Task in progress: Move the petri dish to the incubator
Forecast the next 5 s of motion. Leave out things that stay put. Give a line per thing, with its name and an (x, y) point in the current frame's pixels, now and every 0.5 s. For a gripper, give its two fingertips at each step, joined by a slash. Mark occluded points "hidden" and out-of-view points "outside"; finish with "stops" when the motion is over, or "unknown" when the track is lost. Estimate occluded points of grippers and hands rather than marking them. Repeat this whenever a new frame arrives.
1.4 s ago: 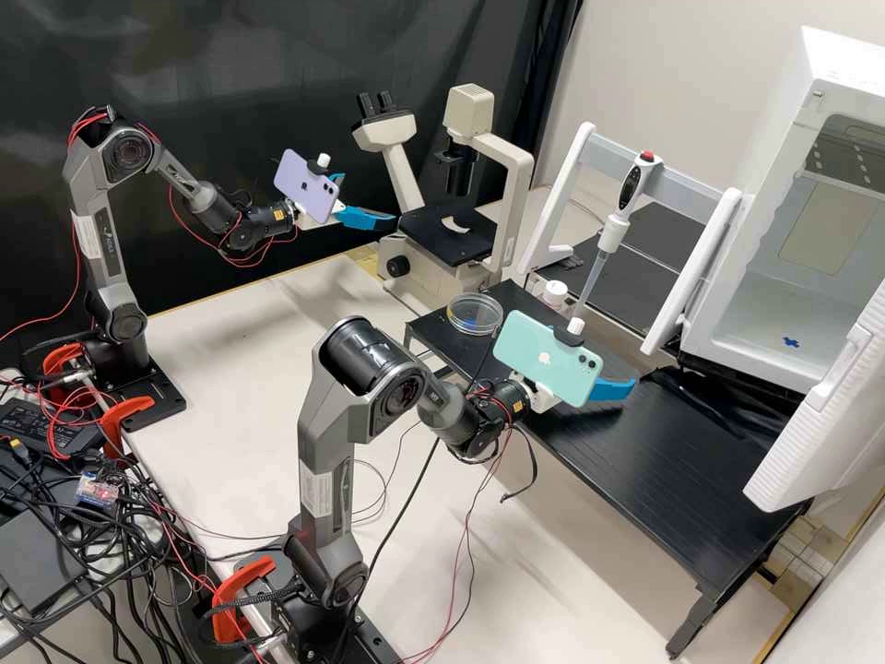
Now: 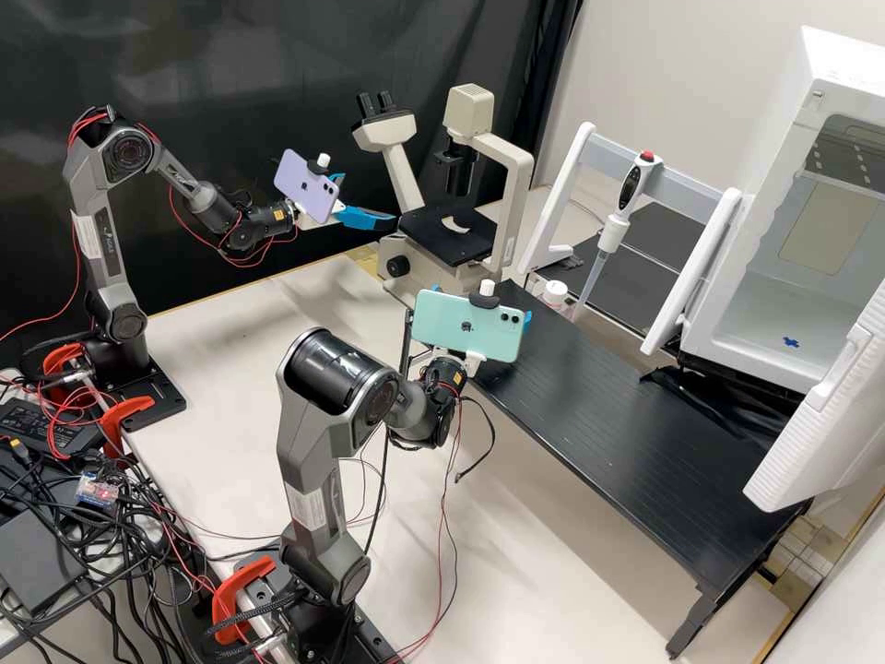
clear petri dish: hidden hidden hidden hidden hidden hidden hidden hidden (637, 380) (705, 372) (763, 364)
robot's right gripper: (525, 320)/(443, 295) (505, 324)/(425, 303) (490, 324)/(439, 311) (491, 323)/(440, 310) (491, 323)/(440, 310) (491, 323)/(440, 310) (496, 325)/(444, 312) (564, 356)/(513, 335) (656, 405)/(606, 373) (719, 385)/(666, 351) (805, 386)/(753, 345)

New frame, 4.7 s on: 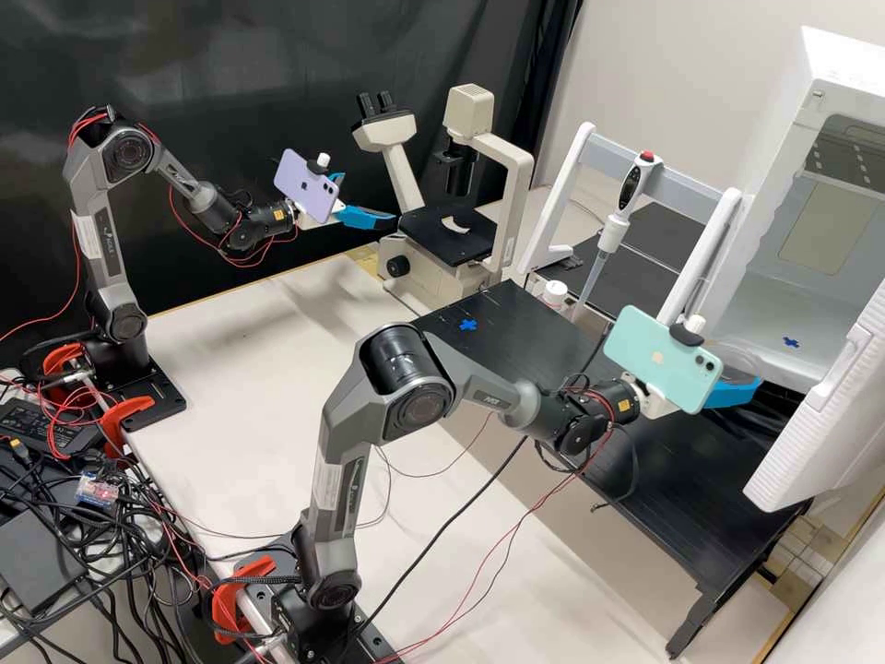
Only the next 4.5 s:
clear petri dish: (727, 369) (781, 362) (797, 355) (802, 341) (803, 332) stops
robot's right gripper: (747, 388)/(695, 350) (814, 383)/(762, 345) (836, 381)/(787, 341) (826, 372)/(777, 334) (814, 363)/(765, 326) (829, 377)/(753, 322) (828, 378)/(752, 323) (823, 388)/(746, 328) (812, 404)/(730, 336) (729, 386)/(641, 320)

